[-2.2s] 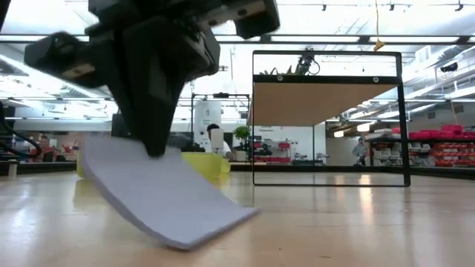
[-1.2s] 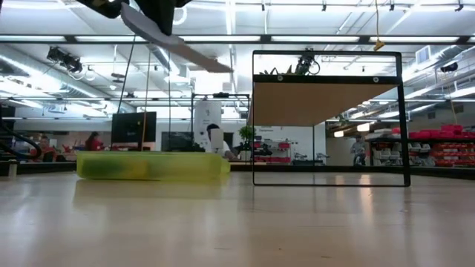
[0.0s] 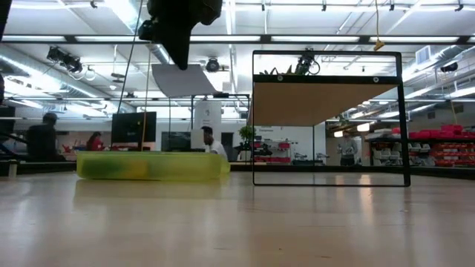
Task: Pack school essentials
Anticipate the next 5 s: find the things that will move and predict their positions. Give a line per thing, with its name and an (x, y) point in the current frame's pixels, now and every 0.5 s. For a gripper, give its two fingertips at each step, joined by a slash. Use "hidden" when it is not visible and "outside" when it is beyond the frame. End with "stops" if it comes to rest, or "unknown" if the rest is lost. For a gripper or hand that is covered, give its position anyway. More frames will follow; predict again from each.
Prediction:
pale lavender sticky note pad: (183, 80) (186, 92) (185, 113) (185, 128) (185, 142) (185, 154) (186, 162) (182, 168) stops
robot's left gripper: (181, 68)/(181, 68) (187, 74)/(187, 74) (186, 95)/(186, 95) (189, 112)/(189, 112) (189, 125)/(189, 125) (189, 138)/(189, 138) (191, 147)/(191, 147) (192, 159)/(192, 159) (192, 161)/(192, 162) (200, 155)/(196, 159) (199, 128)/(197, 129)

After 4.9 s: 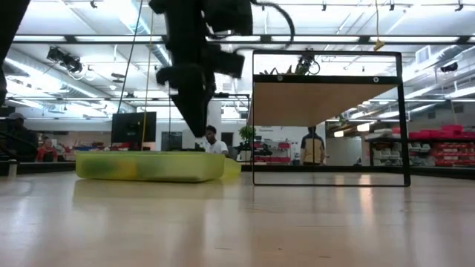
robot's left gripper: (202, 137)/(200, 138) (198, 86)/(198, 86) (201, 32)/(203, 29) outside outside outside outside outside outside (113, 15)/(113, 10) (124, 35)/(124, 32)
robot's right gripper: outside outside outside outside outside outside outside outside outside outside outside/(389, 3)

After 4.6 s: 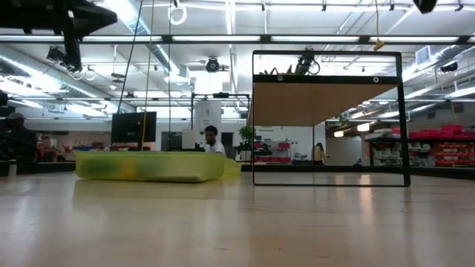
robot's left gripper: (116, 17)/(115, 13) (125, 39)/(125, 36) (126, 45)/(126, 42) (126, 45)/(126, 43) (127, 48)/(127, 47) (126, 48)/(126, 48) (124, 65)/(124, 64) (124, 63)/(124, 61) stops
robot's right gripper: outside outside/(390, 5) (384, 10)/(383, 14) (367, 21)/(367, 21) (359, 45)/(359, 45) (358, 42)/(358, 42) (356, 55)/(355, 56) (356, 59)/(355, 61) stops

